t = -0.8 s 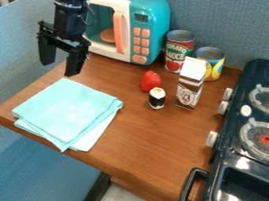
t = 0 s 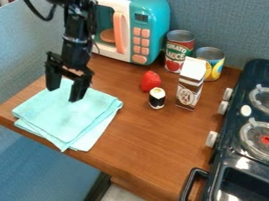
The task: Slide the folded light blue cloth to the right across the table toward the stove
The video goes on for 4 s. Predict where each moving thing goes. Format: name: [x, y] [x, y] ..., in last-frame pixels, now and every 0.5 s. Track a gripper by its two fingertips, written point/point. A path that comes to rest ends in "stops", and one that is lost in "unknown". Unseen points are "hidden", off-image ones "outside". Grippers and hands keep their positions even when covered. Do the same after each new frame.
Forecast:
folded light blue cloth: [69, 114] [70, 116] [73, 124] [97, 140] [117, 137] [133, 136] [143, 139] stops
black robot gripper: [52, 90]/[74, 101] [48, 107]/[68, 119] [51, 117]/[71, 127] [73, 130]/[94, 142] [93, 129]/[116, 140] [109, 131]/[133, 140] [118, 134]/[143, 144] [111, 120]/[138, 128] [103, 104]/[132, 112]

